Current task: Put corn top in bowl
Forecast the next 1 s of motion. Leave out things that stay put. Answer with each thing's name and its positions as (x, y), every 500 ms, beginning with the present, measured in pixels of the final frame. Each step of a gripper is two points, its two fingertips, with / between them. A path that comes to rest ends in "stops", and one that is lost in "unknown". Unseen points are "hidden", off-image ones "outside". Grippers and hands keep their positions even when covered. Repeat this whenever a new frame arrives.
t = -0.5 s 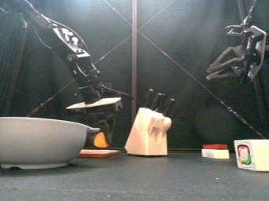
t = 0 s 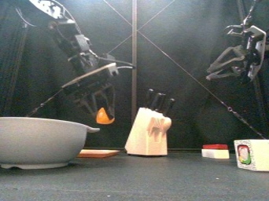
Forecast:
yellow corn top: (105, 117) (67, 108) (40, 122)
robot's left gripper: (91, 105)/(105, 99) (55, 102)/(59, 90) (39, 113)/(43, 100)

